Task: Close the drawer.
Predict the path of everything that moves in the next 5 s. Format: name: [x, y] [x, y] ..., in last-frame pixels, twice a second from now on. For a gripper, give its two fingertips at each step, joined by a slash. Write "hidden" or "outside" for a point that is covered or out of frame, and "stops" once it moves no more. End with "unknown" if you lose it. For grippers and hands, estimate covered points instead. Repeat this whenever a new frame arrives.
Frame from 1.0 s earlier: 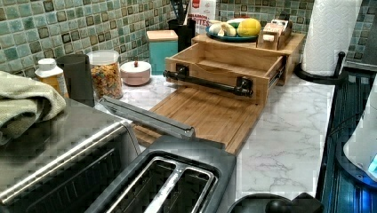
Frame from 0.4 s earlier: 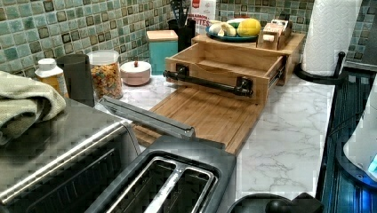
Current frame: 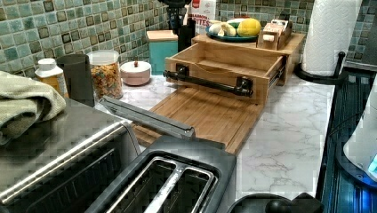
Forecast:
wooden drawer with black handle: [226, 71] [226, 71] [226, 71] [226, 71] [227, 71] [230, 68] [234, 65] [245, 56] [247, 55] stops
black robot gripper: [175, 34]/[177, 32] [182, 59]/[184, 57] [183, 80]/[186, 78] [193, 86]/[196, 84] [198, 89]/[201, 87] [202, 86]/[205, 84] [208, 82]/[211, 80] [223, 70]/[225, 68] [226, 67]/[228, 65] stops

